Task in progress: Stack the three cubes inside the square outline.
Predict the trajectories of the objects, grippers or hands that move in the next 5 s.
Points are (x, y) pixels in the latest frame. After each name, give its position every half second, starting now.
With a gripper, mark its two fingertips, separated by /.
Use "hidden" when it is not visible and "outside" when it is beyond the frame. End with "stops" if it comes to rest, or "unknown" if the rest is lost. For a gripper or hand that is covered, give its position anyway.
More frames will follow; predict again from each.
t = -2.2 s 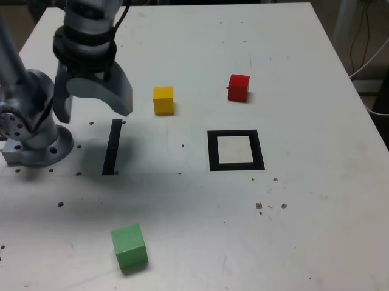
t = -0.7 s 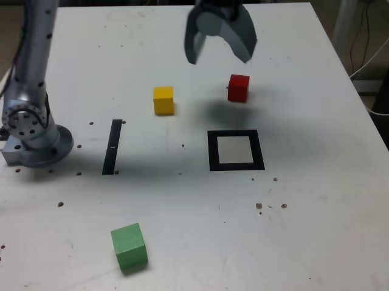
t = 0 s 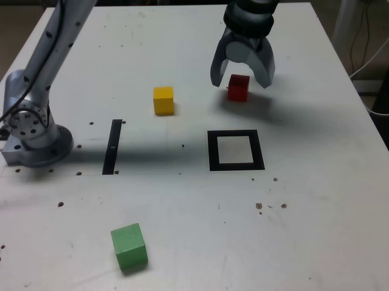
red cube: (238, 89) (238, 89) (236, 89) (235, 89) (237, 92) (237, 117) (232, 130) (231, 138) stops
gripper: (262, 97)/(223, 82) (250, 96)/(225, 87) (237, 94)/(227, 90) (233, 94)/(227, 91) (238, 94)/(231, 91) (234, 124)/(227, 122) (227, 137)/(219, 135) (246, 148)/(219, 141) (266, 155)/(217, 142) (246, 109)/(193, 99) (205, 74)/(157, 70)

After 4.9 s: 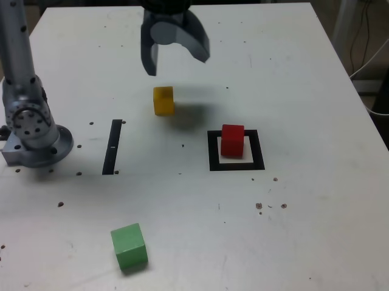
yellow cube: (163, 101) (163, 101) (163, 101) (165, 100) (175, 99) (184, 97) (198, 100) (219, 115) (227, 122) (231, 124) (234, 124)
gripper: (205, 73)/(156, 69) (186, 98)/(141, 92) (182, 107)/(146, 103) (167, 107)/(151, 105) (161, 109)/(153, 108) (170, 98)/(163, 97) (198, 106)/(191, 104) (220, 122)/(212, 120) (225, 130)/(216, 128) (231, 130)/(221, 127) (236, 130)/(226, 127)

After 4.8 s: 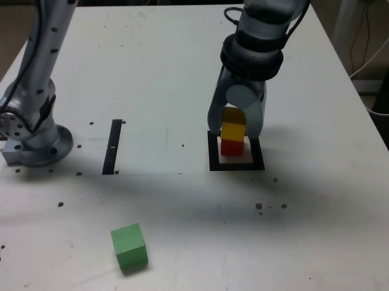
gripper: (234, 131)/(224, 128) (248, 136)/(225, 129) (271, 145)/(219, 128) (257, 128)/(203, 113) (190, 150)/(129, 134) (172, 216)/(102, 201) (154, 270)/(85, 250) (166, 253)/(109, 243) (153, 247)/(107, 239) (152, 251)/(107, 242) (130, 253)/(108, 249)

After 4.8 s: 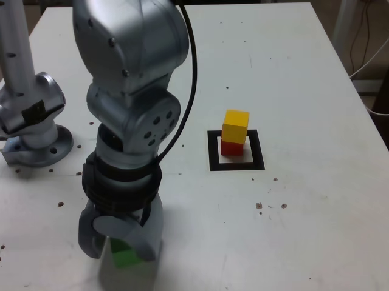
green cube: (126, 246) (127, 246) (144, 217) (184, 143) (217, 86) (222, 95) (228, 103) (233, 108) (236, 107) (239, 108) (241, 109)
gripper: (140, 252)/(108, 245) (128, 258)/(116, 255) (133, 210)/(123, 208) (174, 120)/(165, 117) (219, 86)/(211, 85) (220, 99)/(212, 97) (231, 111)/(223, 109) (235, 111)/(224, 109) (261, 116)/(228, 107) (280, 119)/(223, 103) (260, 103)/(201, 88)

